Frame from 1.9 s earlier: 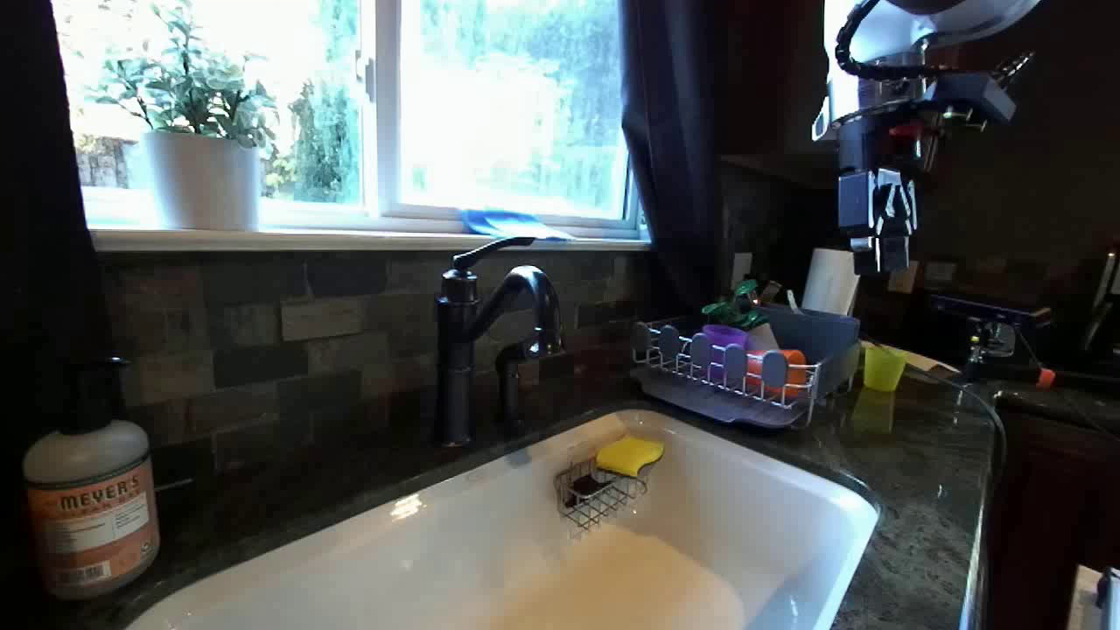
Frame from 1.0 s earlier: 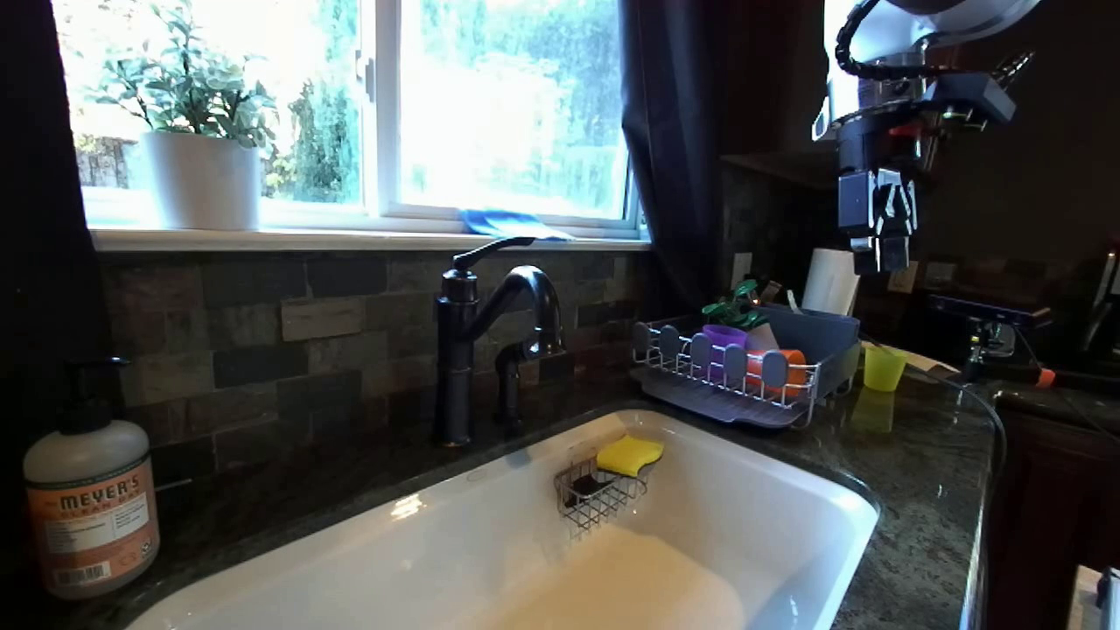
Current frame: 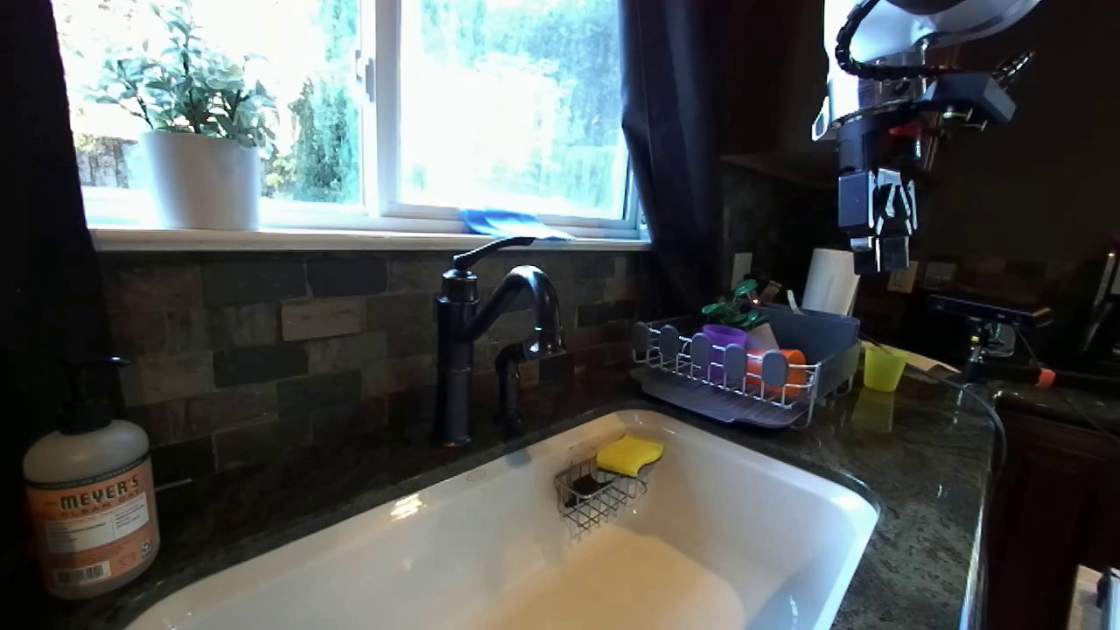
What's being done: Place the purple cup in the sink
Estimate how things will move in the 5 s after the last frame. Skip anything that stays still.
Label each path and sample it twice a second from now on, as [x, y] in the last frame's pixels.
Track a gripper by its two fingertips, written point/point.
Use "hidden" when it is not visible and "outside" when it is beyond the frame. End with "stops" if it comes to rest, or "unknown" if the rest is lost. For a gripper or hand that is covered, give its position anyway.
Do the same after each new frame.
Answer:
gripper: [896, 270]/[869, 275] [896, 270]/[869, 275] [897, 265]/[877, 271] [889, 258]/[892, 265] [857, 258]/[861, 261] [830, 254]/[838, 263] [775, 276]/[786, 289] [749, 293]/[761, 306] [735, 305]/[746, 320] [731, 326]/[740, 339] [723, 340]/[728, 346]

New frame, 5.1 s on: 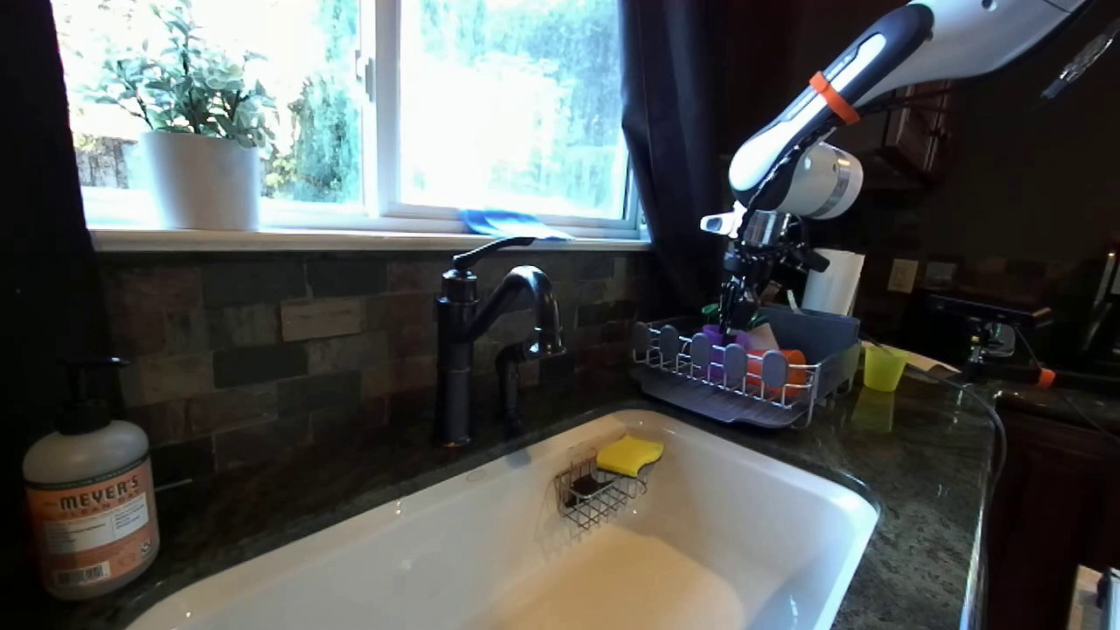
purple cup: [725, 353] [714, 331] [680, 329] [614, 358] [600, 366] [620, 417] [629, 461] [628, 493] [630, 526] [648, 576] [653, 604]
gripper: [723, 341]/[727, 347] [725, 341]/[726, 342] [692, 296]/[693, 297] [624, 341]/[626, 342] [617, 359]/[618, 360] [630, 393]/[632, 394] [647, 460]/[649, 463] [635, 505]/[637, 507] [638, 519]/[640, 521] [654, 574]/[655, 577] [657, 610]/[658, 613]

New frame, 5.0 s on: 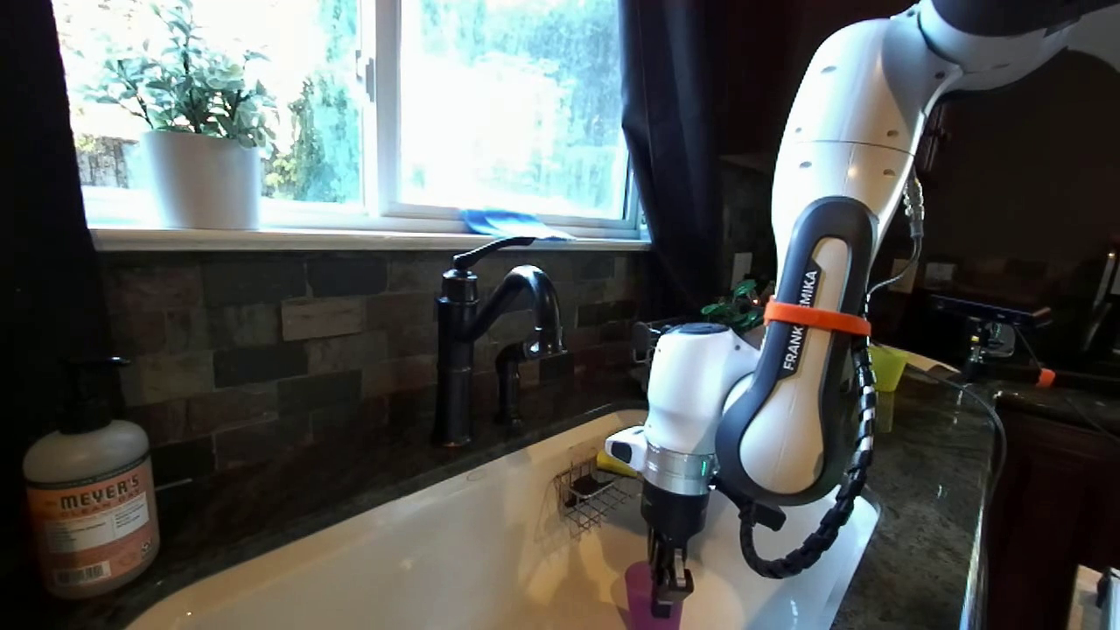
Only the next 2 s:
gripper: [657, 610]/[658, 613] [650, 605]/[653, 619] [637, 567]/[651, 616] [649, 486]/[675, 545] [655, 468]/[677, 524]

